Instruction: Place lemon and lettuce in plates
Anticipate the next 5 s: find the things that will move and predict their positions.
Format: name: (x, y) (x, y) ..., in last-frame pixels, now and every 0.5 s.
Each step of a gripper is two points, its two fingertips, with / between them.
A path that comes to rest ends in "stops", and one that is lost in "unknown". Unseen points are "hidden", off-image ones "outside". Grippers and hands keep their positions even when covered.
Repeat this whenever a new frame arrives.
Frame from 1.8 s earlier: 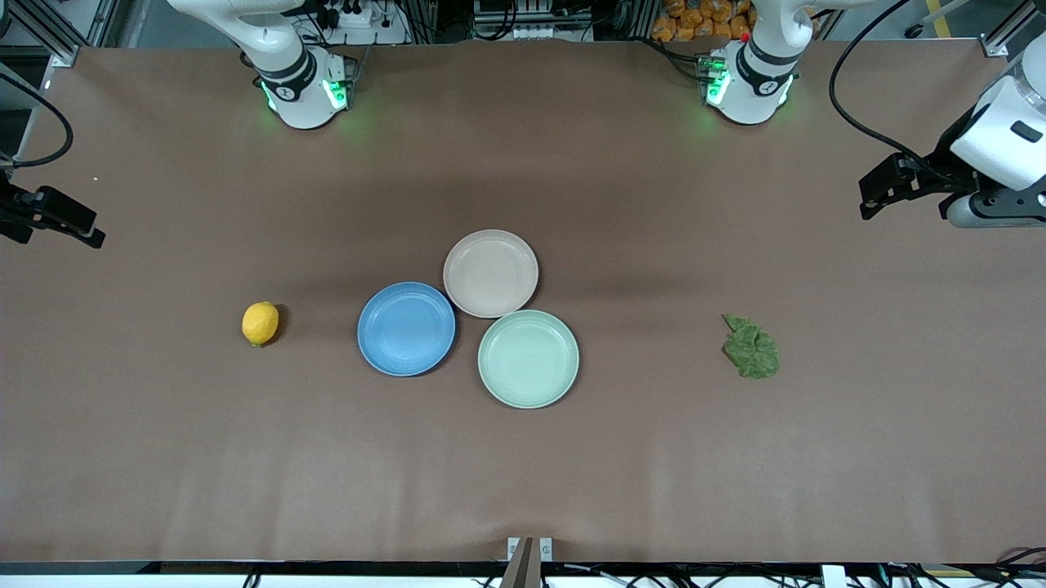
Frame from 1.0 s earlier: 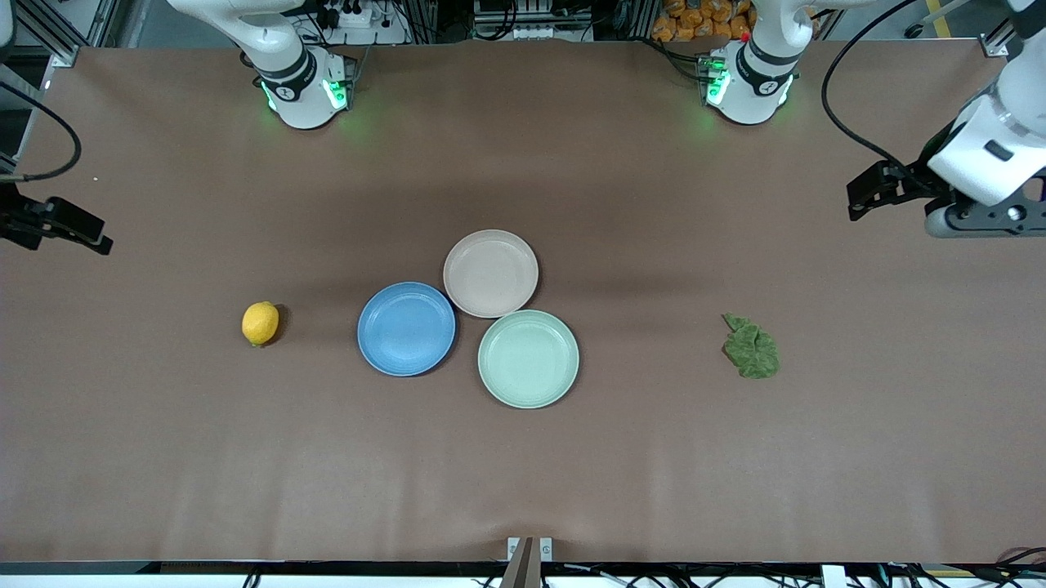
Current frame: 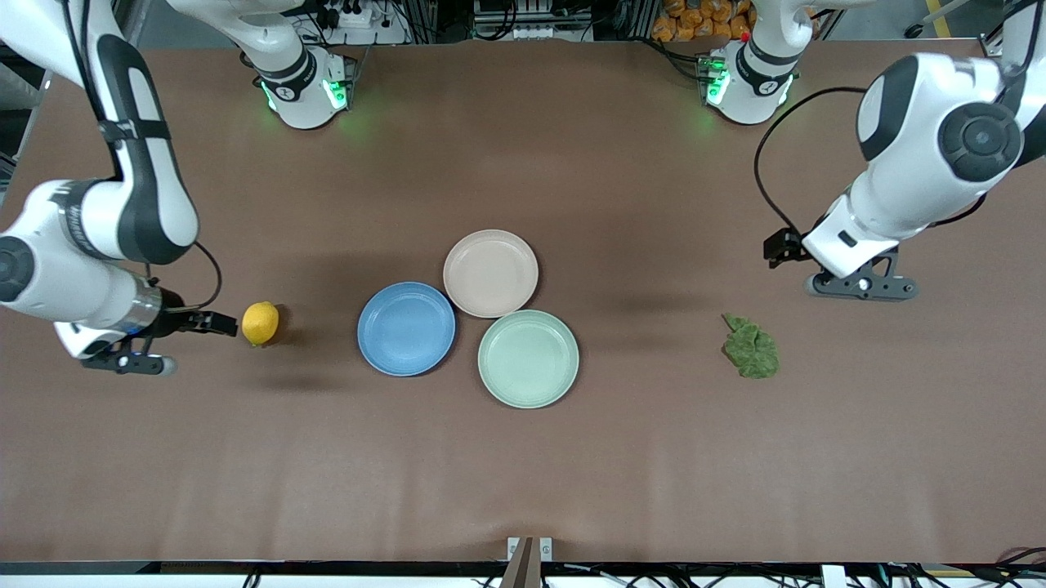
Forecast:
yellow lemon: (260, 323) (260, 323) (260, 323) (260, 323) (265, 323) (281, 320) (339, 323) (389, 324) (401, 321) (409, 319) (417, 318)
green lettuce leaf: (750, 346) (750, 346) (750, 346) (750, 346) (752, 347) (757, 351) (713, 332) (660, 307) (592, 274) (556, 268) (520, 261)
robot's left gripper: (774, 264)/(831, 267) (758, 300)/(808, 302) (762, 326)/(808, 325) (743, 336)/(785, 335) (747, 345)/(776, 345) (755, 345)/(757, 345) (740, 337)/(742, 337) (663, 307)/(665, 306) (590, 268)/(592, 268) (544, 254)/(546, 253) (511, 251)/(513, 250)
robot's right gripper: (184, 326)/(231, 331) (212, 317)/(255, 322) (225, 318)/(267, 323) (232, 317)/(271, 322) (245, 318)/(271, 321) (265, 316)/(292, 317) (350, 317)/(378, 315) (370, 321)/(397, 319) (390, 316)/(419, 315) (376, 328)/(418, 328) (322, 336)/(369, 333)

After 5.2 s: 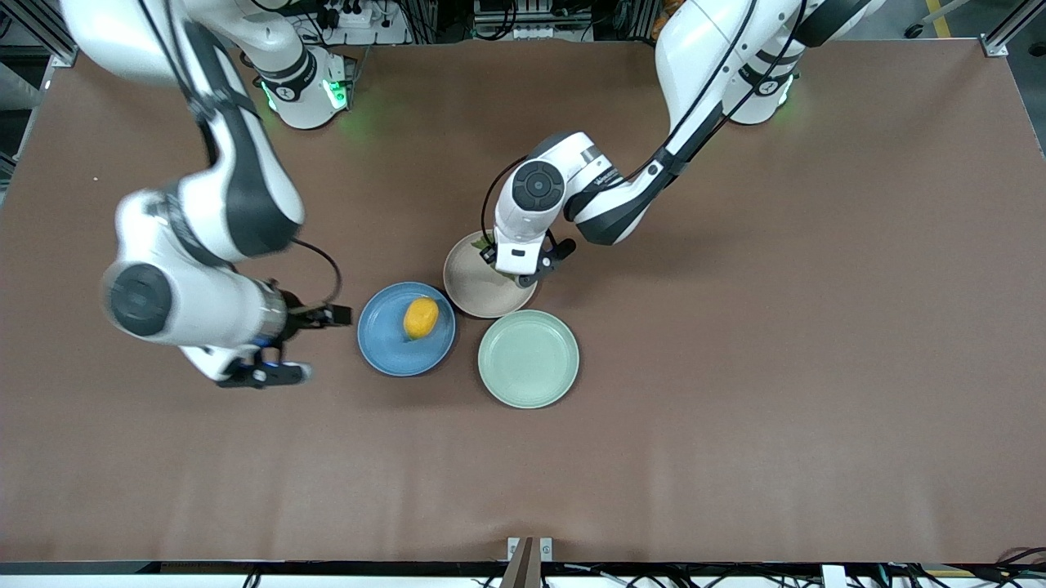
robot's left gripper: (503, 250)/(504, 249) (493, 281)/(518, 265) (550, 306)/(595, 291) (631, 311)/(682, 300) (712, 308)/(767, 300) (778, 286)/(835, 275) (806, 285)/(866, 273) (819, 274)/(881, 264) (850, 250)/(916, 239) (885, 233)/(954, 223) (885, 231)/(955, 222)
robot's right gripper: (297, 324)/(347, 320) (190, 278)/(246, 278) (123, 246)/(184, 247) (88, 222)/(153, 226) (77, 219)/(141, 222) (80, 219)/(144, 222) (73, 233)/(138, 235) stops

